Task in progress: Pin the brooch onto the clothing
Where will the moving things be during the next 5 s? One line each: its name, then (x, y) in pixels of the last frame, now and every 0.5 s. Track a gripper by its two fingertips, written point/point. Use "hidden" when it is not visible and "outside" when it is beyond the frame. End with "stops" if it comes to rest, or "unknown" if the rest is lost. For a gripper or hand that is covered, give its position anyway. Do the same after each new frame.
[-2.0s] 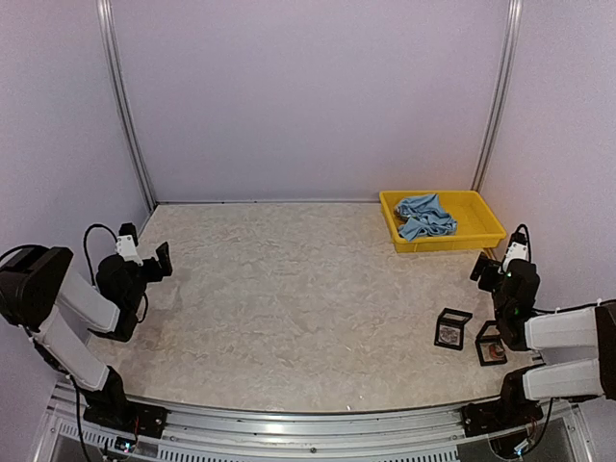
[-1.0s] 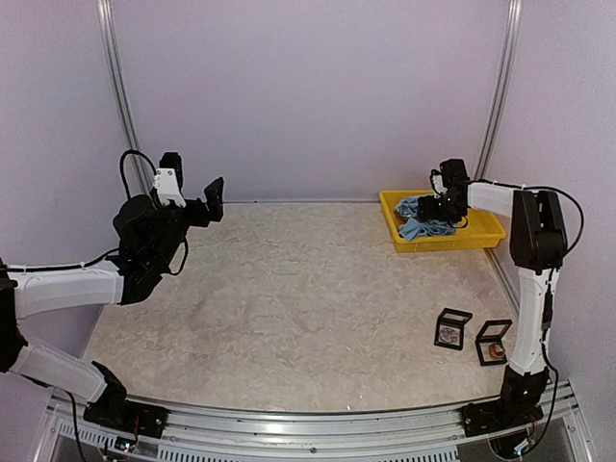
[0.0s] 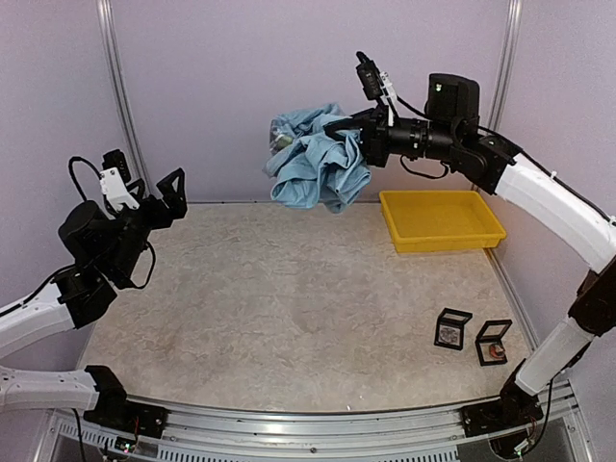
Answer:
light blue printed T-shirt: (318, 159) (332, 319) (332, 320) (330, 317) (325, 309) (323, 305) (321, 304) (312, 294) (262, 198) (272, 273) (288, 291)
robot's left gripper: (144, 181)/(181, 171) (162, 213)/(194, 205) (220, 283)/(254, 294) (220, 285)/(255, 295) (229, 292)/(262, 307) (273, 303)/(301, 330) (288, 326)/(288, 326) (278, 311)/(278, 311) (218, 152)/(218, 152) (232, 211)/(264, 227) (200, 280)/(229, 281)
robot's right gripper: (328, 131)/(329, 130) (319, 238)/(341, 232) (311, 305)/(333, 286) (315, 373)/(324, 364) (328, 295)/(328, 295) (388, 260)/(389, 260) (324, 322)/(344, 309) (333, 293)/(333, 292) (316, 153)/(317, 153) (356, 259)/(356, 259) (378, 327)/(379, 327)

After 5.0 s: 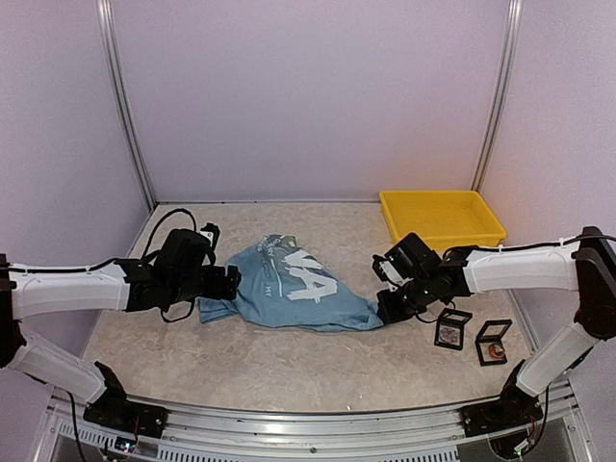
light blue printed T-shirt: (287, 290) (298, 302) (303, 306) (304, 308) (304, 308) (301, 298) (296, 282) (296, 271) (296, 265) stops
robot's left gripper: (205, 272)/(240, 277) (197, 290)/(212, 288) (211, 292)/(225, 291) (204, 294)/(221, 293) (212, 300)/(217, 300) (212, 283)/(212, 283) (201, 180)/(201, 180) (194, 158)/(195, 158) (194, 292)/(214, 289) (203, 277)/(216, 273) (212, 289)/(220, 287)
robot's right gripper: (378, 316)/(379, 316) (382, 286)/(400, 282) (397, 329)/(418, 319) (389, 340)/(411, 330) (389, 334)/(391, 333) (397, 330)/(397, 330) (373, 215)/(374, 215) (377, 153)/(378, 152) (370, 271)/(370, 271) stops

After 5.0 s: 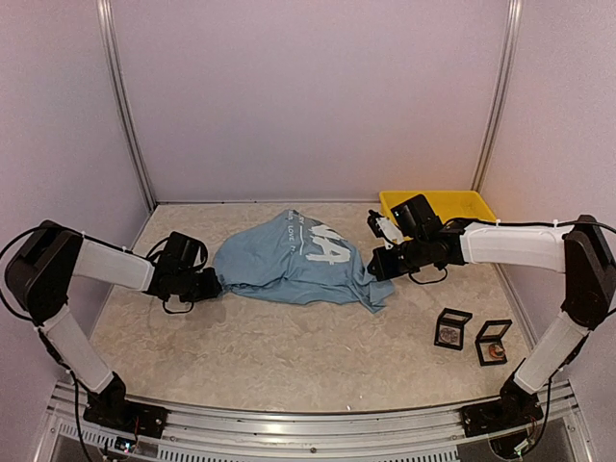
robot's left gripper: (212, 289)/(220, 287) (215, 279)/(215, 279) (198, 261)/(202, 261) (190, 281)/(215, 279) (200, 286)/(226, 288) (205, 281)/(223, 283) (206, 276)/(220, 278) (216, 280)/(225, 281) (206, 274)/(221, 274) (207, 286)/(220, 286) (207, 284)/(216, 284)
robot's right gripper: (369, 269)/(369, 269) (369, 269)/(370, 269) (385, 261)/(385, 261) (383, 272)/(384, 271) (380, 276)/(381, 276) (379, 278)/(379, 278) stops

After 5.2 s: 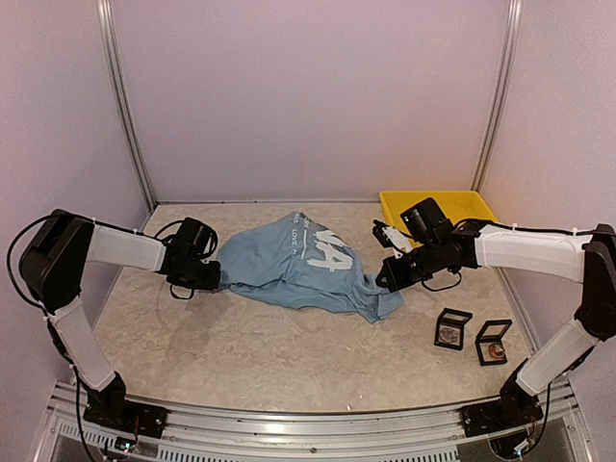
light blue printed T-shirt: (301, 269) (301, 269) (302, 267) (307, 269) (306, 258) (288, 190) (299, 184) (284, 272) stops
robot's left gripper: (209, 281)/(215, 281) (210, 282)/(216, 282) (212, 265)/(212, 265) (193, 208)/(193, 208) (162, 189)/(162, 189) (152, 53)/(153, 53) (160, 192)/(160, 192) (167, 293)/(167, 293) (155, 292)/(156, 292) stops
robot's right gripper: (377, 282)/(378, 282) (377, 282)/(377, 282) (383, 278)/(383, 278) (393, 214)/(393, 214) (395, 195)/(396, 195) (380, 70)/(381, 70) (368, 196)/(369, 196) (368, 312)/(369, 312) (360, 281)/(361, 281) (367, 282)/(385, 278) (368, 301)/(376, 300)

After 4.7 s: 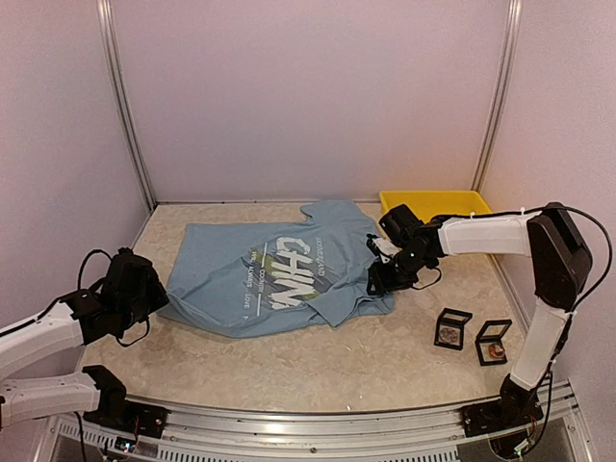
light blue printed T-shirt: (280, 272) (280, 272) (280, 272) (280, 272) (279, 272) (280, 273) (280, 273) (280, 273) (280, 273) (282, 276) (292, 289)
robot's left gripper: (156, 289)/(156, 289) (158, 292)/(158, 292) (159, 293)/(160, 293) (159, 295)/(159, 295) (159, 296)/(159, 296) (158, 296)/(158, 296) (158, 298)/(159, 298) (158, 298)/(158, 298) (158, 297)/(158, 297) (155, 300)/(155, 300) (152, 304)/(153, 304)
robot's right gripper: (368, 292)/(383, 288) (371, 303)/(372, 303) (364, 295)/(366, 295) (351, 292)/(359, 290) (340, 288)/(350, 284) (330, 285)/(343, 278) (337, 277)/(352, 272) (341, 284)/(354, 281) (346, 294)/(349, 293) (360, 303)/(360, 303) (415, 352)/(415, 352)

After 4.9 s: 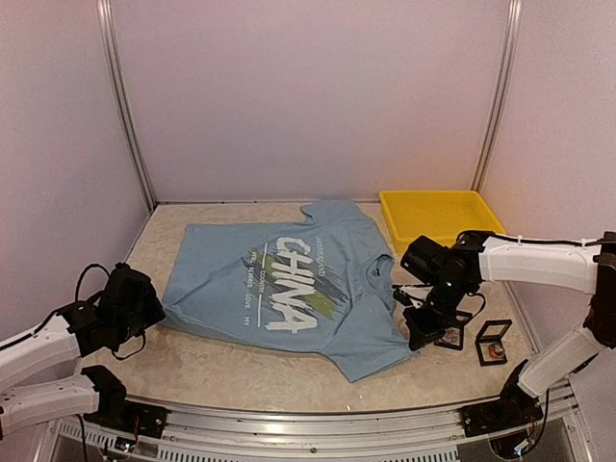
light blue printed T-shirt: (292, 288) (294, 297) (295, 302) (295, 302) (294, 302) (293, 301) (291, 300) (290, 300) (288, 302) (289, 304) (291, 309)
robot's left gripper: (153, 305)/(153, 305) (153, 306)/(153, 306) (147, 315)/(158, 307) (185, 284)/(197, 281) (183, 302)/(192, 300) (165, 281)/(174, 278) (184, 322)/(193, 320) (189, 357)/(199, 356) (191, 343)/(204, 341) (174, 312)/(184, 308) (163, 315)/(172, 311)
robot's right gripper: (412, 347)/(412, 347) (419, 385)/(419, 384) (419, 389)/(435, 384) (391, 269)/(396, 268) (373, 254)/(374, 254) (357, 235)/(359, 234) (323, 254)/(325, 252) (328, 318)/(329, 317) (314, 325)/(316, 323) (289, 356)/(289, 355) (290, 375)/(291, 374)

